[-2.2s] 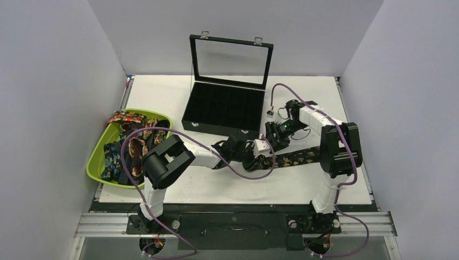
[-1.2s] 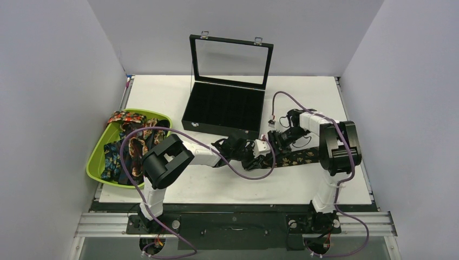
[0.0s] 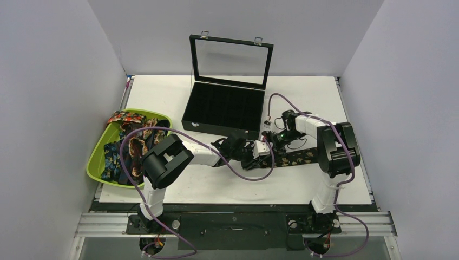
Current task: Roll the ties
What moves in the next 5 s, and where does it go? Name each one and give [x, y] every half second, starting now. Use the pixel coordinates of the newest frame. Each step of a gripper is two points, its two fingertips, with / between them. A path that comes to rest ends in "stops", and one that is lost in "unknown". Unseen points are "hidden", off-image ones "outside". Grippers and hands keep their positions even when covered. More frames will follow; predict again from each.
robot's left gripper: [259, 160]/[260, 167] [258, 160]/[259, 166] [249, 154]/[253, 168] [261, 159]/[263, 165] [257, 160]/[259, 166] [256, 157]/[259, 168] [254, 156]/[258, 170] [263, 158]/[265, 166] stops
robot's right gripper: [259, 160]/[266, 162] [259, 160]/[260, 160] [263, 161]/[264, 161] [262, 160]/[263, 160] [263, 161]/[267, 162] [265, 163]/[266, 163] [267, 164]/[268, 164] [266, 164]/[267, 164] [266, 164]/[267, 164] [265, 158]/[273, 159] [262, 151]/[269, 152]

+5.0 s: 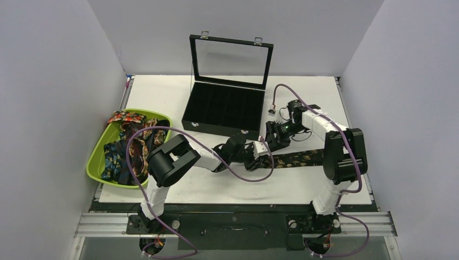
dark floral tie: [298, 159] [298, 159] [299, 161] [300, 165] [298, 162] [293, 158] [291, 157] [291, 157] [288, 155] stops
robot's right gripper: [263, 151]/[269, 151] [263, 159]/[268, 160] [270, 162]/[271, 162] [275, 164]/[276, 164] [272, 163]/[273, 163] [272, 152]/[276, 151] [270, 158]/[277, 159] [280, 163]/[281, 163] [278, 163]/[281, 163] [267, 151]/[275, 152] [262, 158]/[263, 158]

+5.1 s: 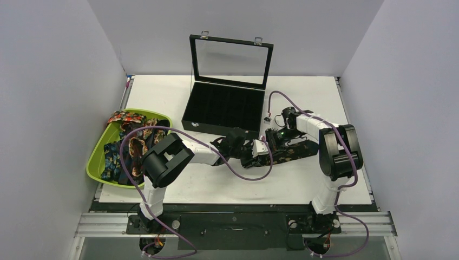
robot's left gripper: [259, 156]/[260, 164] [256, 151]/[259, 168] [259, 146]/[265, 164] [266, 148]/[272, 163] [272, 154]/[275, 161] [264, 154]/[267, 160] [264, 154]/[267, 160] [260, 151]/[264, 165] [265, 147]/[270, 166] [271, 154]/[272, 163] [270, 156]/[271, 162]
robot's right gripper: [263, 158]/[264, 158] [269, 158]/[270, 158] [272, 158]/[273, 158] [274, 159]/[275, 159] [274, 158]/[275, 158] [273, 151]/[282, 152] [268, 155]/[269, 155] [279, 156]/[280, 157] [280, 157]/[282, 157] [272, 161]/[274, 161] [273, 152]/[281, 153]

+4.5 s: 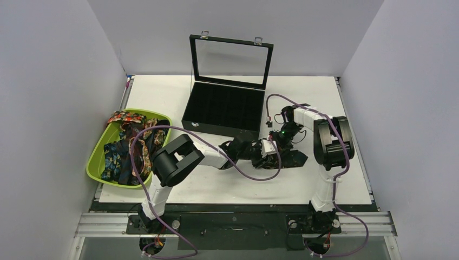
robot's left gripper: [271, 154]/[272, 162] [270, 156]/[271, 162] [270, 156]/[271, 163] [269, 154]/[272, 169] [278, 145]/[282, 163] [278, 156]/[280, 162] [277, 155]/[279, 160] [276, 153]/[278, 158] [278, 150]/[280, 155] [274, 160]/[275, 165] [272, 159]/[273, 164]
robot's right gripper: [272, 161]/[274, 161] [272, 152]/[281, 153] [271, 157]/[272, 157] [285, 160]/[286, 160] [284, 161]/[286, 160] [283, 160]/[285, 160] [288, 160]/[289, 160] [286, 166]/[287, 167] [286, 166]/[287, 166] [285, 165]/[286, 166] [287, 160]/[290, 162]

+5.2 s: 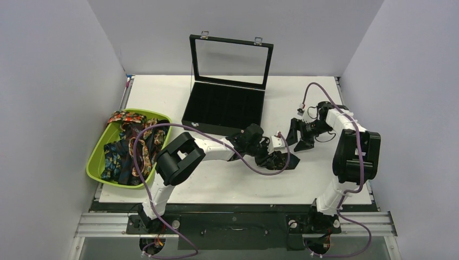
robot's right gripper: [283, 147]/[293, 150] [274, 154]/[282, 156] [276, 157]/[282, 159] [277, 158]/[278, 158] [281, 159]/[282, 160] [286, 162]/[288, 163] [287, 162]/[292, 163] [284, 162]/[295, 169] [279, 158]/[288, 166] [278, 154]/[287, 160] [278, 155]/[284, 161]

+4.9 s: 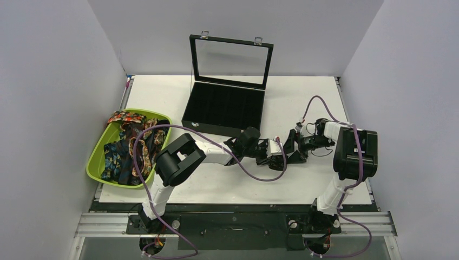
dark floral tie: [278, 162] [276, 160] [273, 159] [272, 159] [271, 146] [266, 123] [258, 115] [253, 120] [250, 124] stops
robot's left gripper: [275, 157]/[276, 162] [273, 154]/[274, 165] [267, 154]/[270, 174] [271, 159]/[272, 169] [261, 152]/[265, 173] [232, 140]/[241, 160] [191, 135]/[207, 147] [173, 139]/[192, 145] [171, 142]/[189, 147] [170, 142]/[189, 146] [167, 124]/[187, 128]
robot's right gripper: [278, 155]/[285, 161] [280, 157]/[281, 158] [277, 159]/[279, 160] [274, 160]/[276, 160] [275, 152]/[277, 152] [271, 118]/[273, 117] [262, 110]/[263, 108] [256, 117]/[257, 115] [253, 123]/[253, 120] [252, 126]/[253, 120] [257, 101]/[266, 85]

